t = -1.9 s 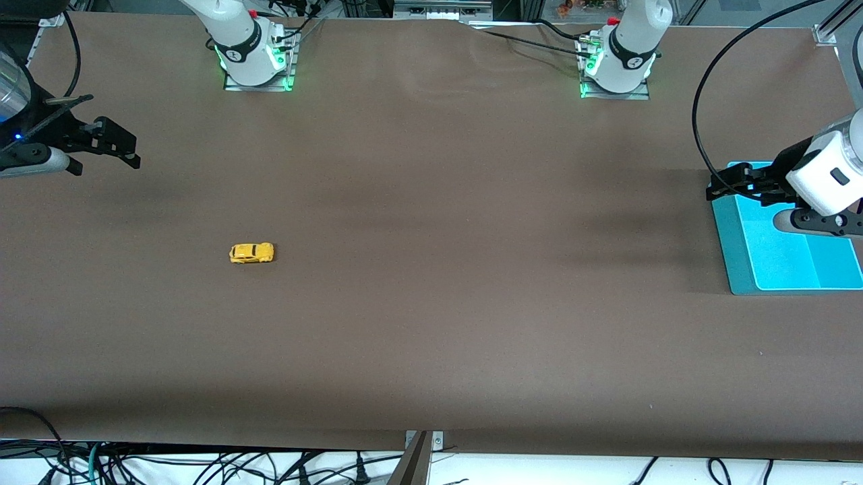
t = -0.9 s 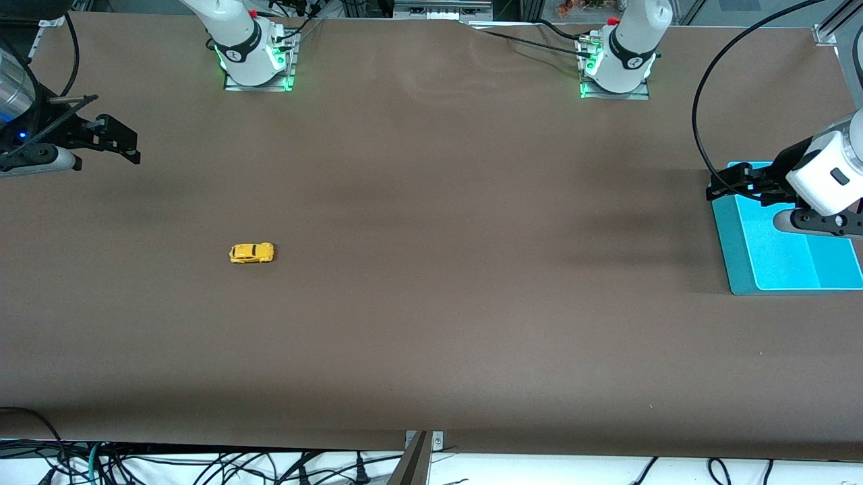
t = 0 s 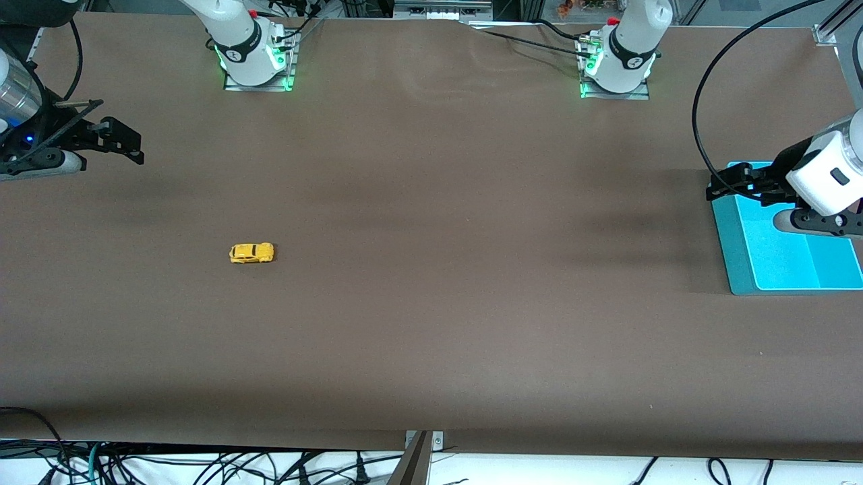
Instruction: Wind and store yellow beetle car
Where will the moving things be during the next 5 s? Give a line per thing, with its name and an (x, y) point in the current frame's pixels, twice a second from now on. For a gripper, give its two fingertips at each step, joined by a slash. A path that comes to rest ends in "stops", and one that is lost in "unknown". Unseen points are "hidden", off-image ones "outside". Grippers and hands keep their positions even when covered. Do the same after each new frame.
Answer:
robot's right gripper: (87, 166)/(139, 160) (91, 166)/(143, 160) (92, 167)/(143, 162) (102, 174)/(152, 169) (114, 184)/(161, 176) (146, 205)/(185, 182) (182, 221)/(209, 190) (210, 244)/(223, 210) (229, 262)/(236, 228) (241, 266)/(246, 234) (251, 259)/(253, 245)

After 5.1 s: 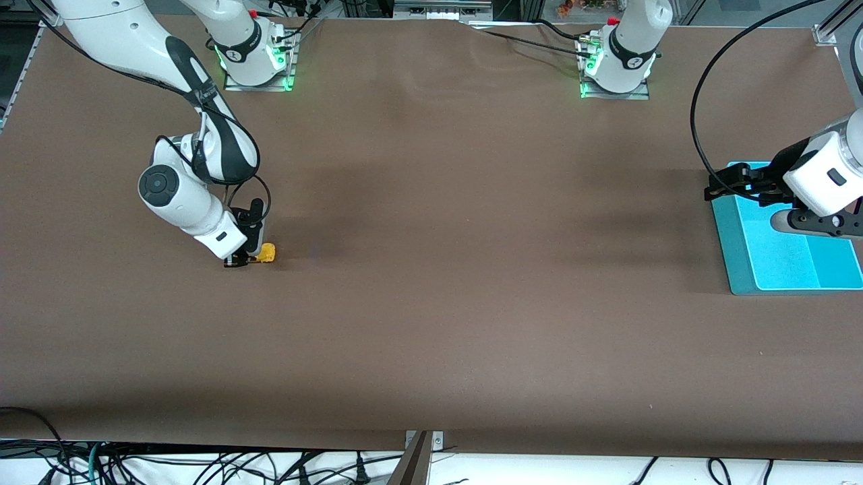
yellow toy beetle car: (254, 252) (246, 253) (239, 253) (211, 253) (183, 253) (167, 252) (171, 251) (249, 247) (421, 237) (587, 226) (679, 217)
robot's right gripper: (251, 259)/(253, 245) (251, 259)/(252, 245) (238, 260)/(240, 246) (209, 261)/(211, 247) (178, 260)/(179, 246) (162, 258)/(164, 245) (165, 262)/(168, 239) (169, 267)/(172, 239) (164, 270)/(167, 239) (124, 276)/(132, 239) (72, 244)/(105, 206)

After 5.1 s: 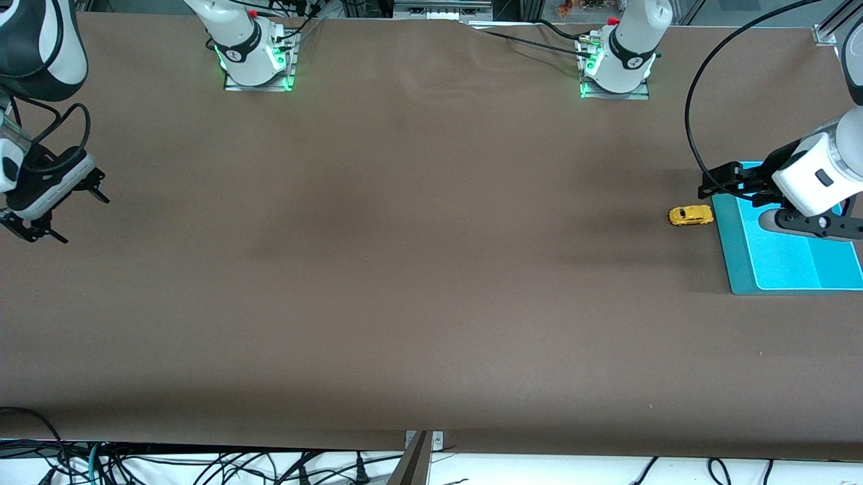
yellow toy beetle car: (690, 216) (690, 216) (690, 216) (690, 216) (690, 216) (690, 216) (690, 216) (691, 218) (690, 220) (694, 223) (725, 224)
robot's left gripper: (702, 192)/(751, 201) (674, 186)/(706, 217) (678, 211)/(696, 247) (689, 216)/(698, 253) (687, 207)/(694, 242) (701, 203)/(708, 236) (695, 203)/(702, 235) (692, 206)/(698, 233) (693, 211)/(696, 227) (684, 218)/(687, 234) (729, 215)/(732, 234)
robot's right gripper: (64, 238)/(103, 202) (54, 199)/(107, 179) (73, 152)/(123, 150) (93, 131)/(143, 135) (72, 154)/(124, 153) (72, 155)/(123, 153) (70, 162)/(122, 160) (70, 165)/(122, 163) (64, 164)/(117, 164) stops

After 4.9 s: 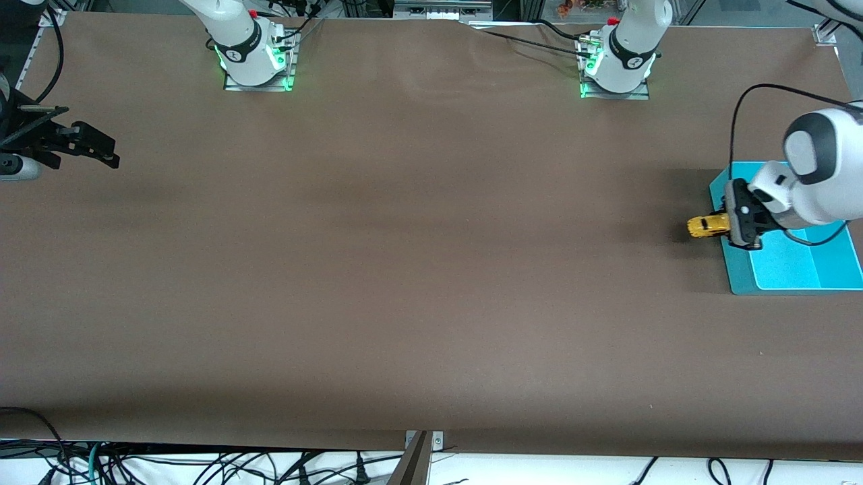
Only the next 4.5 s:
yellow toy beetle car: (711, 225) (769, 221) (769, 227) (769, 233) stops
robot's left gripper: (715, 216)/(718, 234) (777, 213)/(779, 232) (791, 225)/(792, 242) (776, 231)/(776, 248) (783, 228)/(784, 258) (795, 204)/(805, 244) (734, 192)/(770, 227) (709, 185)/(763, 189) (732, 174)/(784, 174) (732, 175)/(783, 174)

